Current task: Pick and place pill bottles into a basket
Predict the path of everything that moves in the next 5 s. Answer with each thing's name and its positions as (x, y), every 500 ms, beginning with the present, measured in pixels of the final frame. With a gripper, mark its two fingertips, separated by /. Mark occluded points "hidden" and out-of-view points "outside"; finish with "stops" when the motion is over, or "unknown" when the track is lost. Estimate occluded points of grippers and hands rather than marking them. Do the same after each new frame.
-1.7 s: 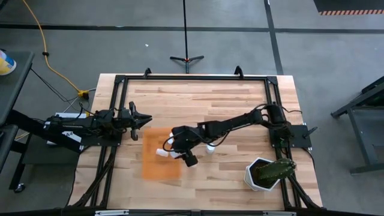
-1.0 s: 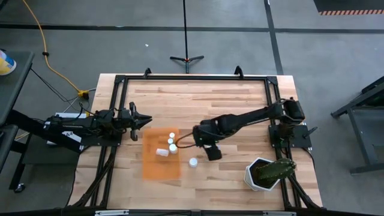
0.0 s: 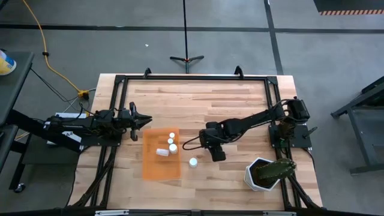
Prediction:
white pill bottle: (208, 147) (194, 150) (180, 153) (172, 155) stops
robot's right gripper: (210, 149)/(208, 143) (197, 145)/(196, 139) (180, 157)/(177, 150) (175, 160)/(172, 154) (178, 162)/(174, 156) (179, 162)/(174, 155) (185, 161)/(182, 155) (189, 157)/(187, 152) (190, 163)/(187, 158) (191, 169)/(189, 164) (193, 168)/(189, 157)

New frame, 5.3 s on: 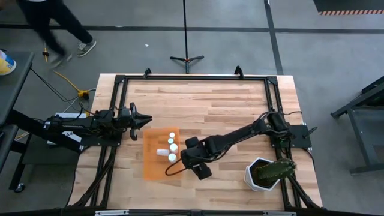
robot's right gripper: (194, 167)/(190, 157) (195, 167)/(192, 160) (187, 165)/(185, 159) (175, 172)/(172, 166) (177, 174)/(173, 167) (177, 172)/(173, 163) (193, 149)/(193, 146) (224, 123)/(224, 122) (225, 120)/(225, 119) (232, 115)/(232, 115) (237, 120)/(237, 120)

